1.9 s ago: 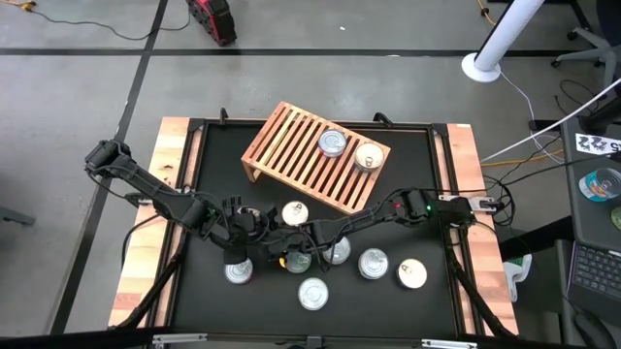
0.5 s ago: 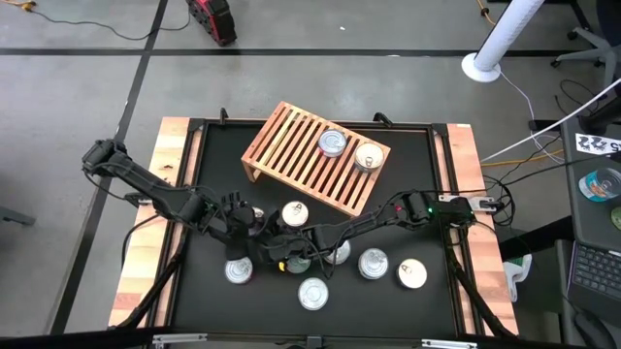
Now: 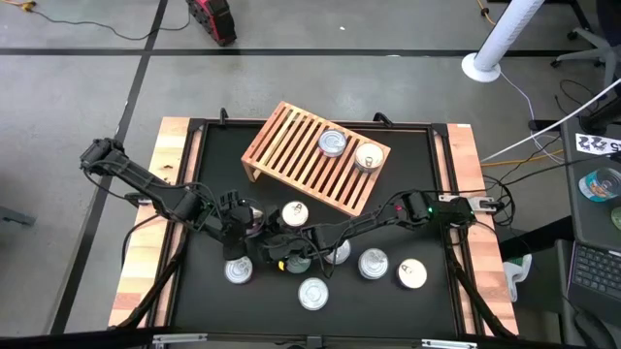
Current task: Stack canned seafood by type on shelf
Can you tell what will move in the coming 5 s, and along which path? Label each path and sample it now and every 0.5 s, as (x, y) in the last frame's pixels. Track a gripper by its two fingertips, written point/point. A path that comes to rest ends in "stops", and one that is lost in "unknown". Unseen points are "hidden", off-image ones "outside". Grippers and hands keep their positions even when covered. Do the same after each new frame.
purple-label gold-lid can: (252, 221) (252, 222) (253, 226) (292, 218) (349, 173) (373, 151) stops
left gripper: (251, 207)/(249, 234) (250, 207)/(248, 235) (249, 207)/(244, 240) (241, 203)/(237, 238) (242, 200)/(240, 235) stops
right gripper: (248, 215)/(255, 242) (249, 213)/(256, 238) (252, 215)/(259, 240) (292, 207)/(298, 233) (355, 162)/(348, 187) (379, 141)/(371, 166) (378, 139)/(369, 164) stops

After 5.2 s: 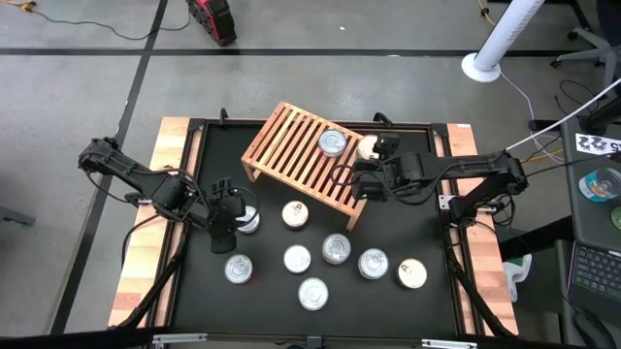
left gripper: (243, 199)/(241, 234) (249, 202)/(247, 237) (268, 203)/(263, 237) (286, 204)/(279, 237) (293, 204)/(285, 235) (296, 204)/(287, 232) (296, 204)/(289, 230) (296, 205)/(289, 230) stops
right gripper: (374, 136)/(364, 166) (370, 139)/(362, 174) (353, 182)/(354, 216) (337, 225)/(346, 258) (332, 233)/(342, 266) (331, 233)/(341, 266) (330, 232)/(341, 265) (326, 232)/(336, 265) (320, 233)/(329, 266) (320, 231)/(329, 264) (323, 228)/(330, 260)

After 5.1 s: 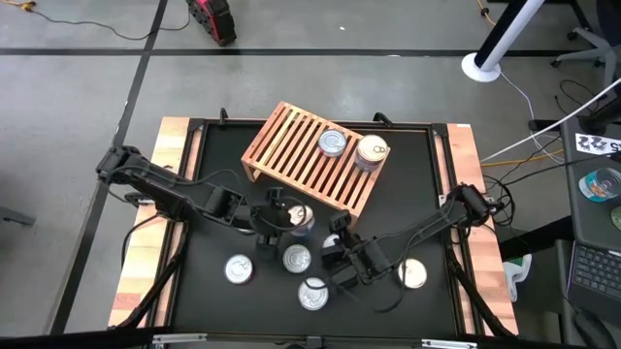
blue-and-pink gold-lid can: (300, 220) (306, 221) (304, 231) (301, 245) (301, 245) (302, 245) (302, 241) (302, 236) (303, 233) (308, 230) (311, 231)
silver-lid can: (297, 259) (297, 259) (297, 259) (292, 274) stops
left gripper: (299, 207)/(293, 234) (298, 205)/(291, 234) (296, 190)/(292, 224) (290, 201)/(283, 233) (295, 214)/(286, 245) (301, 228)/(289, 258) (302, 228)/(290, 253) (301, 225)/(290, 249) (302, 221)/(292, 246) (306, 217)/(298, 242) (307, 217)/(300, 243)
right gripper: (323, 227)/(331, 260) (332, 215)/(338, 249) (329, 214)/(335, 248) (328, 217)/(334, 251) (328, 218)/(333, 252) (327, 220)/(333, 254) (326, 222)/(332, 255) (324, 225)/(330, 258) (320, 228)/(328, 261) (316, 230)/(324, 262) (313, 230)/(321, 262)

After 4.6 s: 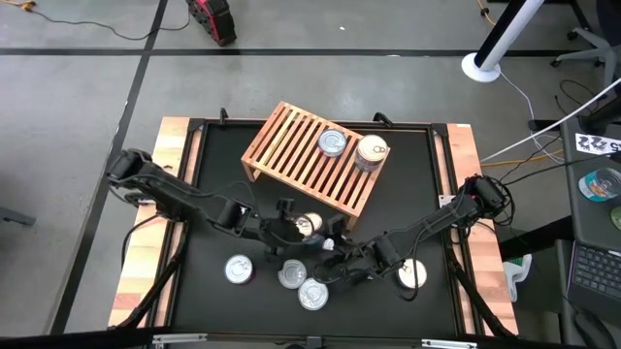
blue-and-pink gold-lid can: (310, 229) (311, 232) (311, 232) (308, 231) (305, 236) (302, 239) (302, 237) (305, 236) (306, 236) stops

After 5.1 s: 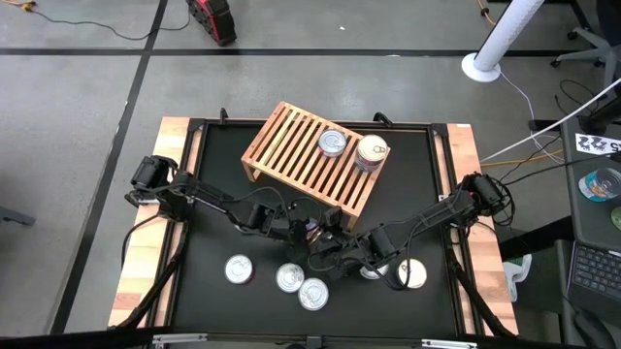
blue-and-pink gold-lid can: (310, 232) (310, 232) (310, 233) (310, 238) (325, 203) (327, 181) (327, 177) (327, 172) stops
left gripper: (310, 219)/(304, 245) (311, 219)/(305, 245) (311, 220)/(305, 246) (310, 224)/(303, 249) (324, 189)/(316, 213) (326, 169)/(320, 193) (326, 165)/(321, 189) (327, 160)/(321, 184) stops
right gripper: (310, 224)/(316, 256) (312, 223)/(317, 256) (316, 221)/(321, 254) (337, 210)/(341, 243) (353, 193)/(350, 228) stops

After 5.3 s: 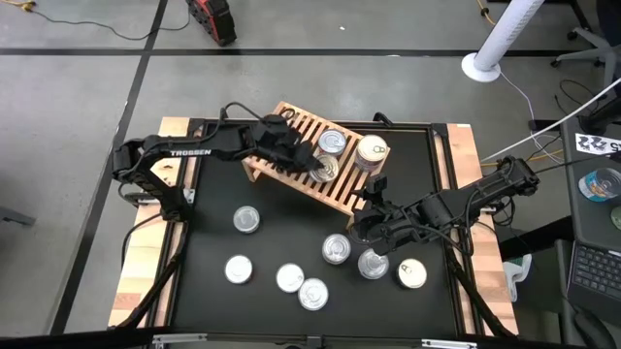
red-label silver-lid can: (239, 269) (239, 269) (239, 269) (239, 269) hidden hidden hidden (240, 252) stops
left gripper: (326, 157)/(315, 180) (315, 152)/(304, 177) (285, 152)/(278, 185) (259, 222)/(252, 255) (250, 255)/(242, 287) (247, 255)/(242, 287) (245, 249)/(242, 282) (243, 243)/(242, 274) (241, 240)/(242, 268) stops
right gripper: (352, 190)/(349, 226) (352, 191)/(349, 226) (352, 203)/(352, 234) (351, 212)/(355, 241) stops

